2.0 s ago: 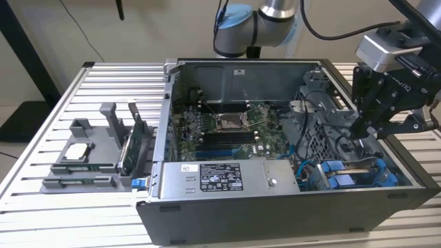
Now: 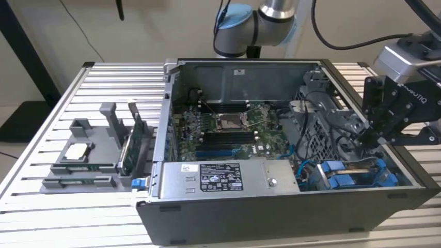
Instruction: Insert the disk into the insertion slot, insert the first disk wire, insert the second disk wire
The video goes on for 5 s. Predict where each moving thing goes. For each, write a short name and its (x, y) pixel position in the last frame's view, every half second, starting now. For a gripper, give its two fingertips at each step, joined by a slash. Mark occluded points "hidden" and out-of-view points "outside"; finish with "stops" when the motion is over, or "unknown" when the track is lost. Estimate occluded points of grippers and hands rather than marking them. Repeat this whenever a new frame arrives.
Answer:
black disk cable with connector: (341, 130) (345, 131) (348, 132) (351, 133) stops
gripper: (365, 141)/(369, 146) (369, 144)/(373, 149) (373, 147)/(377, 152) (376, 150)/(380, 155) (379, 153)/(384, 158) (378, 155)/(383, 160) (376, 157)/(380, 161) (375, 157)/(379, 162) (375, 157)/(379, 162) (375, 156)/(379, 161) (373, 154)/(377, 159)

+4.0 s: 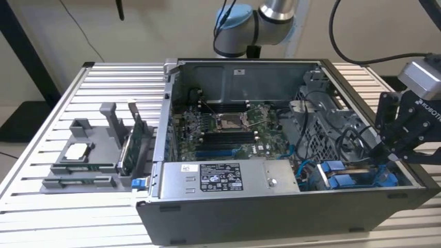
gripper: (375, 157)/(379, 162) (375, 156)/(379, 161) (373, 154)/(377, 159) (371, 154)/(375, 158) (371, 154)/(374, 159) (370, 155)/(373, 160) (367, 156)/(371, 161) stops

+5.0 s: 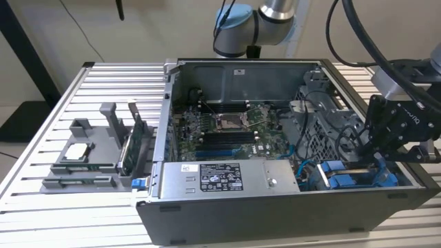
gripper: (365, 156)/(368, 160) (365, 157)/(368, 161) (364, 159)/(367, 163) (363, 159)/(366, 165) (365, 154)/(370, 162) (369, 150)/(375, 158) (373, 147)/(378, 155) (374, 146)/(380, 154) stops

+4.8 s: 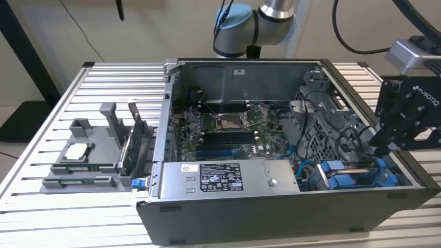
gripper: (376, 145)/(381, 153) (379, 143)/(385, 151) (381, 141)/(388, 149) (382, 140)/(389, 148) (382, 140)/(389, 148) (382, 139)/(388, 147) (380, 137)/(386, 144) stops

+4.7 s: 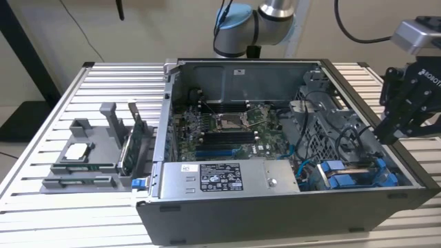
gripper: (380, 135)/(386, 142) (382, 134)/(388, 142) (381, 133)/(387, 140) (379, 130)/(385, 138) (378, 128)/(384, 136) (377, 127)/(383, 134) (380, 126)/(386, 133) (381, 128)/(387, 135) (382, 130)/(388, 137) (381, 130)/(386, 137) (380, 129)/(384, 136)

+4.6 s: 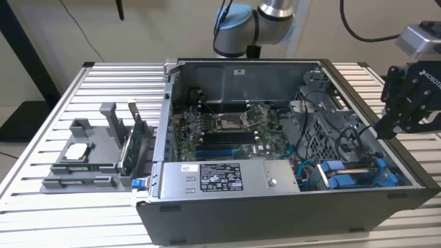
gripper: (380, 130)/(386, 137) (380, 129)/(384, 135) (380, 130)/(383, 133) (380, 130)/(383, 134) (379, 128)/(384, 135) (378, 126)/(383, 133) (380, 128)/(383, 131) (383, 128)/(385, 131) (382, 128)/(384, 131) (377, 128)/(379, 131) (374, 126)/(376, 129)

